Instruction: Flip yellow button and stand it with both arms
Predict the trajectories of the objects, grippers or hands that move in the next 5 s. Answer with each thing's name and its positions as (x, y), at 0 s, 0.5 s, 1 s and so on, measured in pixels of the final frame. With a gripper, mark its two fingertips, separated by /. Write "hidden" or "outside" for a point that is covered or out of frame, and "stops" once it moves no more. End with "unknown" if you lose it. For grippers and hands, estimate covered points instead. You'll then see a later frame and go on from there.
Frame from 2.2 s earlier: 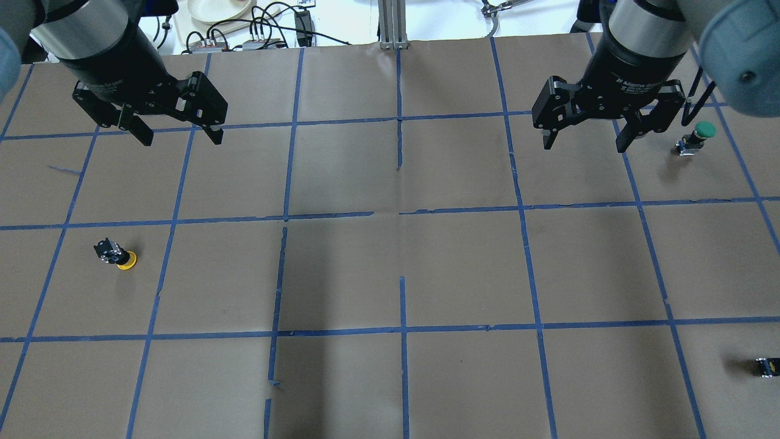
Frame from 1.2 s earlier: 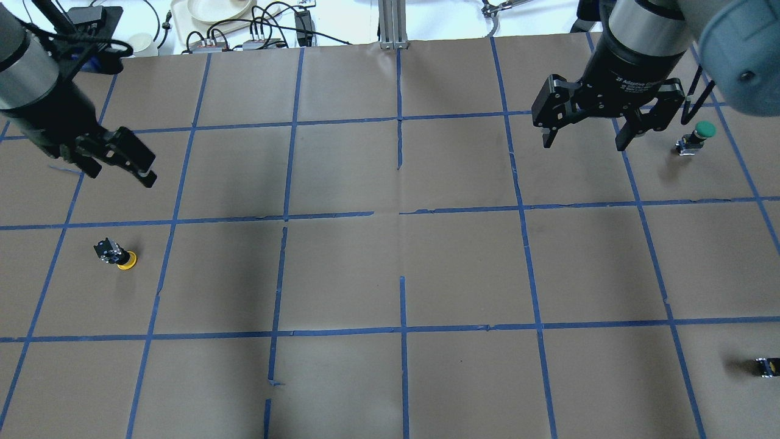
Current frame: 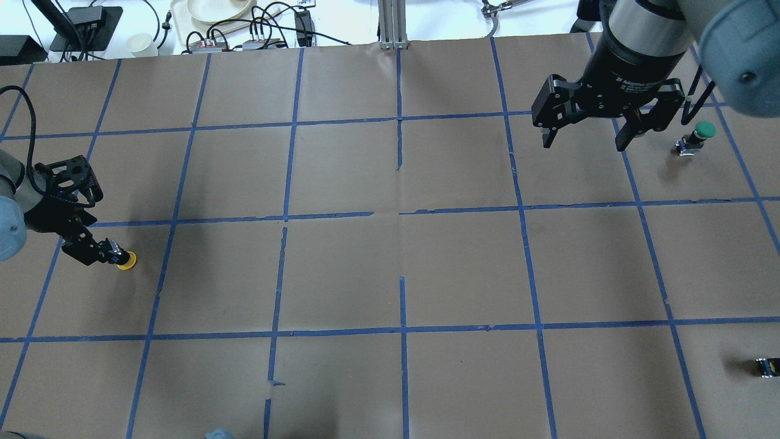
yellow push button: (115, 255) (115, 255) (115, 255) (116, 254) (135, 247) (178, 234) (247, 205) (317, 170) (352, 154) (380, 141) (382, 140)
robot's left gripper: (91, 222)/(106, 256) (95, 230)/(109, 263) (96, 236)/(111, 268) (99, 241)/(109, 262) (106, 244)/(113, 258) (145, 236)/(152, 246) (240, 212)/(243, 211) (329, 169)/(327, 159) (368, 150)/(365, 137) (378, 160)/(376, 145) (381, 159)/(379, 144)
robot's right gripper: (544, 148)/(611, 151) (544, 149)/(611, 152) (541, 150)/(608, 153) (541, 156)/(608, 158) (545, 160)/(613, 163) (545, 161)/(612, 163) (546, 163)/(613, 166) (562, 157)/(628, 170) (515, 100)/(562, 150) (470, 63)/(502, 131) (422, 81)/(449, 148)

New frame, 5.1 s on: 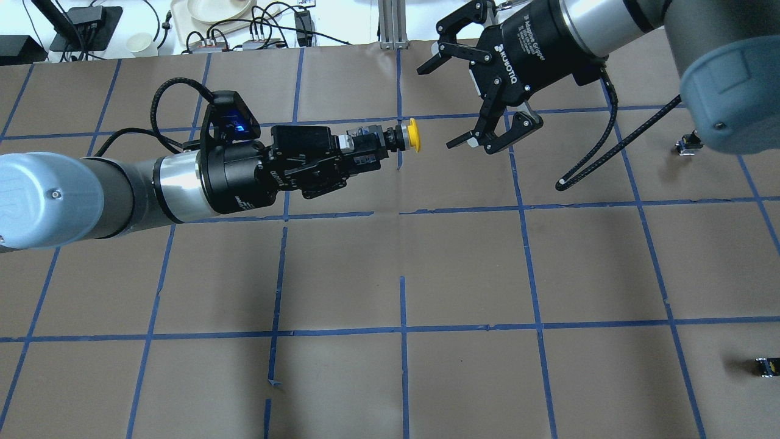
yellow push button: (383, 140) (383, 139) (383, 138) (383, 137) (384, 138) (385, 138) (427, 127) (508, 129) (583, 165) (658, 201) (697, 218)
robot's left gripper: (381, 159)/(379, 144) (381, 158)/(379, 143) (381, 158)/(379, 143) (381, 155)/(379, 140) (381, 156)/(379, 141) (380, 160)/(377, 141) (371, 168)/(364, 134) (362, 186)/(362, 160) (328, 183)/(339, 155) (257, 182)/(290, 162) (195, 167)/(245, 155)
robot's right gripper: (419, 82)/(446, 149) (397, 99)/(425, 166) (392, 106)/(419, 170) (396, 119)/(420, 176) (396, 133)/(411, 170) (398, 133)/(411, 164) (421, 124)/(433, 153) (521, 115)/(538, 139) (609, 156)/(633, 164) (659, 188)/(679, 183) (691, 216)/(706, 203)

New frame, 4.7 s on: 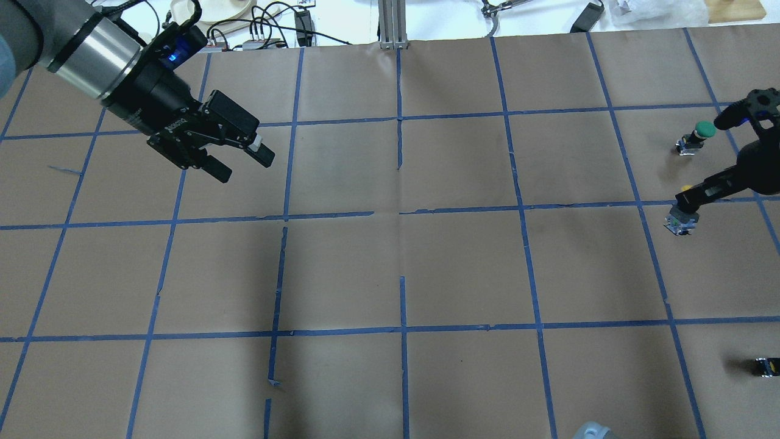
yellow push button: (684, 213) (704, 221) (721, 226) (726, 223) (729, 221) (725, 226) (722, 230) stops
robot's left gripper: (231, 178)/(270, 163) (183, 164)/(237, 154) (171, 154)/(231, 148) (172, 140)/(231, 134) (172, 142)/(232, 131) (168, 138)/(229, 130) (171, 146)/(231, 142) (170, 142)/(231, 138) stops
robot's right gripper: (673, 201)/(691, 193) (697, 219)/(710, 205) (711, 225)/(720, 208) (726, 228)/(735, 210) (723, 221)/(732, 204) (719, 226)/(728, 208) (724, 237)/(741, 207) (754, 216)/outside (742, 176)/outside (700, 146)/(762, 150) (582, 142)/(647, 149)

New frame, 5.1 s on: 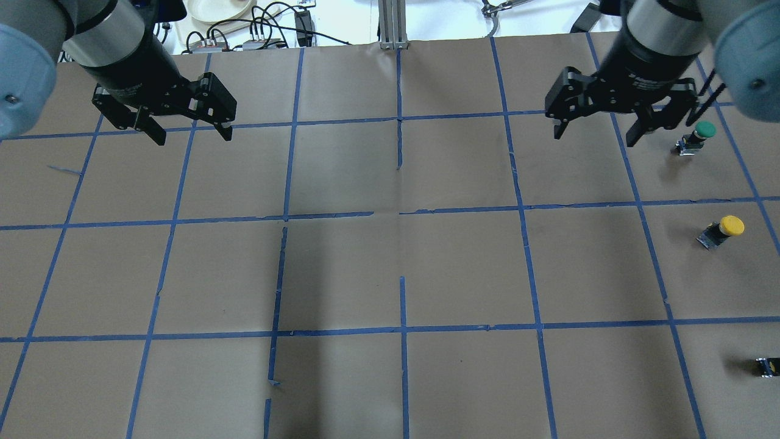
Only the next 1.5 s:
robot's right gripper: (564, 140)/(630, 148) (525, 141)/(592, 145) (549, 159)/(620, 163) (570, 173)/(645, 179)

